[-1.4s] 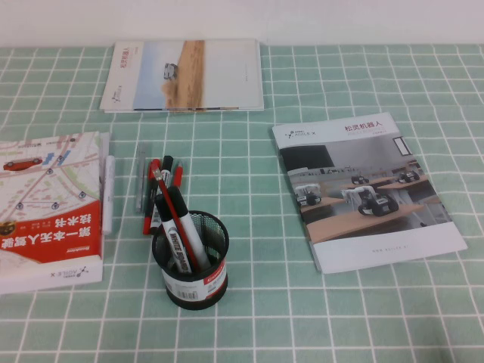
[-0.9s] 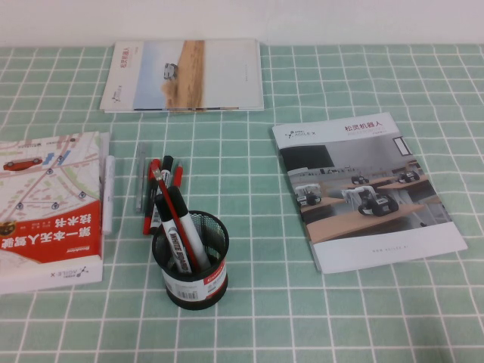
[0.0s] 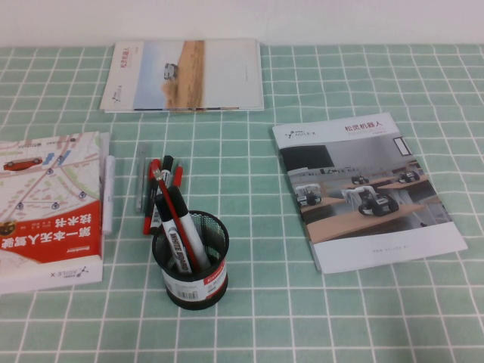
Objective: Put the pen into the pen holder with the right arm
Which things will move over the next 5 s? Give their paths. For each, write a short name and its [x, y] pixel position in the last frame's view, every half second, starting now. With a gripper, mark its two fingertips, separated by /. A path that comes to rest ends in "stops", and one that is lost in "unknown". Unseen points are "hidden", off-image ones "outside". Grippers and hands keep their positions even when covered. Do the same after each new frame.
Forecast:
red pen: [173, 195] [173, 195] [173, 195] [173, 195] [173, 195] [174, 194] [179, 189] [189, 175] [206, 148] [221, 130] [226, 153]
robot's right gripper: outside outside [354, 187]/[354, 187] [232, 159]/[232, 158] [183, 170]/[202, 168] [169, 180]/[187, 177] [179, 186]/[194, 183] [187, 192]/[200, 188] [197, 189]/[202, 188] [214, 105]/[220, 103] [254, 120]/[260, 118]

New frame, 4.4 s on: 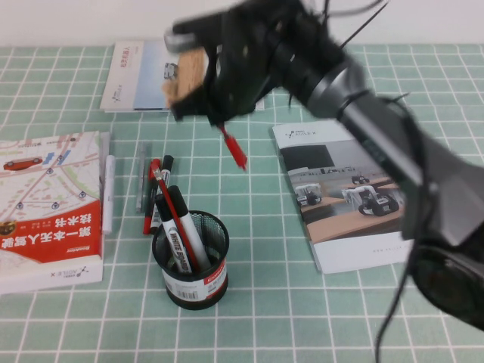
red pen: [220, 126] [225, 148] [230, 171] [206, 197] [187, 222] [190, 237] stops
robot's right gripper: [212, 114]/[218, 113] [259, 120]/[265, 118] [217, 153]/[223, 150] [172, 182]/[177, 177] [178, 206]/[185, 199] [183, 215]/[200, 199] [289, 235]/[289, 235] [372, 333]/[372, 333] outside outside outside

